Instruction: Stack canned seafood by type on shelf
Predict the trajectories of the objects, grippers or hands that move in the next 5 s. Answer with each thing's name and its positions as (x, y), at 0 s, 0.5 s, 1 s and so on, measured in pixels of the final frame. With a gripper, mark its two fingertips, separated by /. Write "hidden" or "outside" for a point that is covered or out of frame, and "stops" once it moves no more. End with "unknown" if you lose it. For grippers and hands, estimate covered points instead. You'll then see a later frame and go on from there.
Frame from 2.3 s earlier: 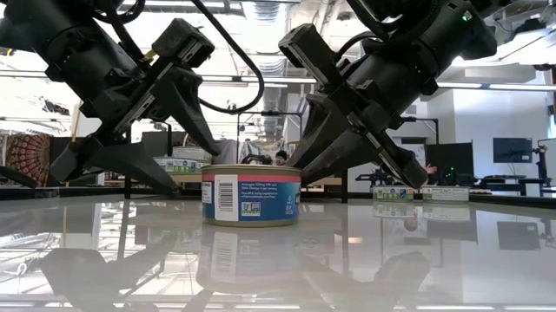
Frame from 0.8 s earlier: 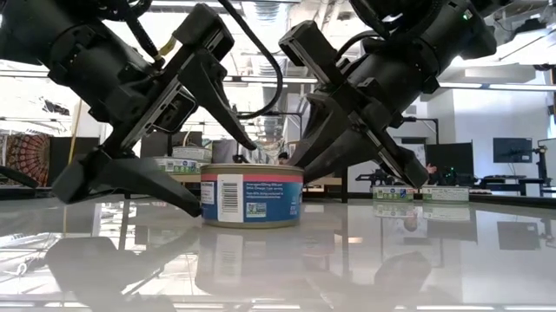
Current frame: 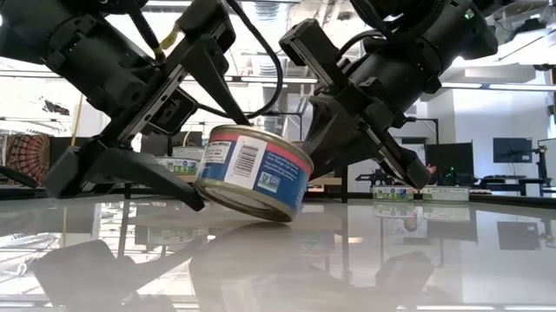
blue and pink can: (254, 173) (256, 176) (267, 172) (272, 180) (279, 192) (291, 196) (296, 197) (292, 197) (280, 196) (290, 186) (300, 177)
robot's left gripper: (208, 199)/(257, 139) (223, 193)/(265, 140) (242, 181)/(280, 126) (236, 196)/(279, 143) (234, 201)/(267, 163) (259, 178)/(266, 168) (252, 185)/(262, 173) (247, 191)/(267, 166) (238, 191)/(260, 164) (232, 186)/(256, 157) (238, 186)/(261, 156)
robot's right gripper: (293, 183)/(296, 185) (296, 175)/(299, 177) (306, 172)/(308, 174) (305, 170)/(307, 172) (306, 171)/(308, 173) (310, 162)/(316, 167) (333, 150)/(346, 163) (330, 177)/(361, 204) (324, 188)/(334, 196) (328, 192)/(332, 196) (329, 194)/(333, 197)

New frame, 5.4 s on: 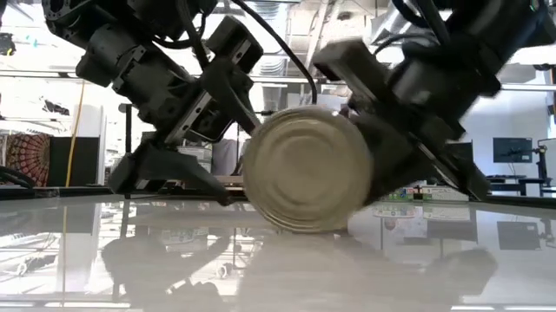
blue and pink can: (308, 169) (312, 169) (316, 170) (320, 170) (335, 171) (339, 153) (286, 82) (299, 110) (309, 136) (310, 137) (311, 142)
robot's left gripper: (231, 197)/(269, 149) (235, 182)/(277, 121) (242, 184)/(280, 127) (248, 184)/(284, 130) (243, 188)/(279, 133) (181, 160)/(209, 105) (106, 155)/(132, 95) (118, 162)/(144, 107) (111, 169)/(144, 115) stops
robot's right gripper: (338, 206)/(342, 209) (352, 191)/(355, 193) (369, 112)/(371, 119) (365, 24)/(345, 77) (351, 136)/(320, 143) (349, 129)/(332, 132) (285, 78)/(290, 69) (298, 105)/(303, 94) (307, 139)/(311, 125) (307, 144)/(310, 129) (304, 148)/(309, 126)

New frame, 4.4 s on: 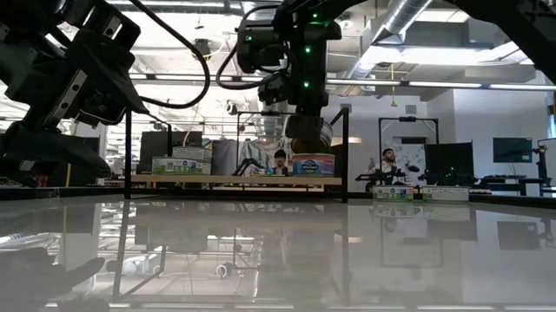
green and white tuna can: (446, 194) (446, 194) (446, 194) (446, 194) (446, 194) (446, 194) (446, 194) (447, 197) (448, 200) (419, 203) (298, 204)
robot's left gripper: (111, 168)/(144, 115) (111, 168)/(144, 115) (112, 167)/(144, 113) (127, 156)/(149, 101) (139, 135)/(150, 82) (168, 123)/(185, 81) (174, 125)/(196, 85) (173, 127)/(195, 89) (146, 134)/(166, 91) (105, 137)/(115, 89) (80, 133)/(83, 78)
robot's right gripper: (307, 144)/(310, 129) (304, 150)/(310, 126) (305, 132)/(312, 111) (327, 88)/(343, 80) (456, 121)/(471, 115) (440, 130)/(461, 138) (439, 168)/(449, 170) (446, 191)/(446, 191) (466, 195)/(467, 195) (441, 199)/(441, 199) (290, 172)/(291, 172)

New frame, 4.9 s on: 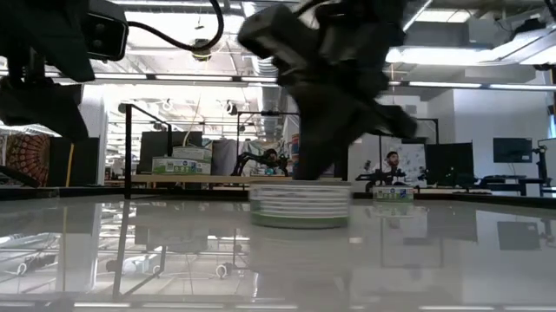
robot's left gripper: (84, 134)/(88, 80) (85, 131)/(98, 77) (122, 132)/(147, 81) (181, 177)/(223, 132) (218, 183)/(260, 140) (216, 187)/(260, 144) (220, 189)/(263, 148) (217, 190)/(260, 149) (215, 189)/(258, 146) (209, 189)/(254, 143) (206, 187)/(255, 136)
robot's right gripper: (307, 183)/(309, 183) (288, 96)/(290, 97) (419, 112)/(420, 113) (407, 140)/(411, 146) (346, 142)/(359, 165) (329, 162)/(342, 183) (327, 169)/(338, 186) (309, 151)/(331, 184) (302, 151)/(331, 174) (307, 181)/(339, 202) (321, 188)/(332, 196)

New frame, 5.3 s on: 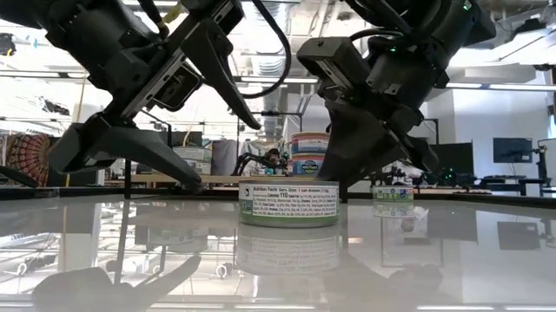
green and white tuna can: (288, 204) (299, 199) (301, 195) (303, 190) (303, 190) (342, 177) (378, 177) (386, 178) (383, 178) (381, 177) (378, 177)
robot's left gripper: (205, 181)/(255, 128) (227, 220)/(278, 158) (232, 219)/(284, 156) (239, 215)/(288, 153) (255, 223)/(304, 160) (288, 241)/(337, 178) (265, 169)/(309, 124) (272, 166)/(315, 124) (272, 166)/(315, 124) (300, 144)/(339, 103) (337, 120)/(379, 98)
robot's right gripper: (330, 197)/(337, 201) (335, 199)/(337, 201) (338, 201)/(340, 202) (344, 204)/(345, 205) (344, 205)/(346, 206) (367, 219)/(368, 219) (427, 120)/(427, 122) (436, 66)/(435, 69) (407, 58)/(403, 75) (434, 79)/(430, 95) (473, 84)/(461, 98)

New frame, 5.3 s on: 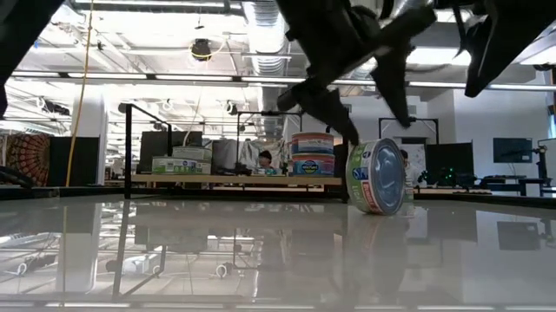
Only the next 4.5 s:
green and white tuna can: (376, 177) (376, 177) (374, 176) (343, 168) (288, 128) (220, 115) (203, 113) (206, 111) stops
robot's left gripper: (356, 140)/(400, 124) (344, 155)/(383, 147) (347, 179)/(376, 177) (346, 143)/(364, 136) (279, 127)/(292, 110) (204, 131)/(213, 114) (195, 122)/(202, 102) (201, 118)/(207, 97) (200, 119)/(208, 98) (198, 129)/(208, 107)
robot's right gripper: (482, 82)/(469, 97) (483, 83)/(471, 98) (483, 84)/(471, 98) (480, 82)/(469, 97) (466, 68)/(456, 90) (437, 77)/(436, 95) (412, 83)/(420, 100) (408, 81)/(417, 98) stops

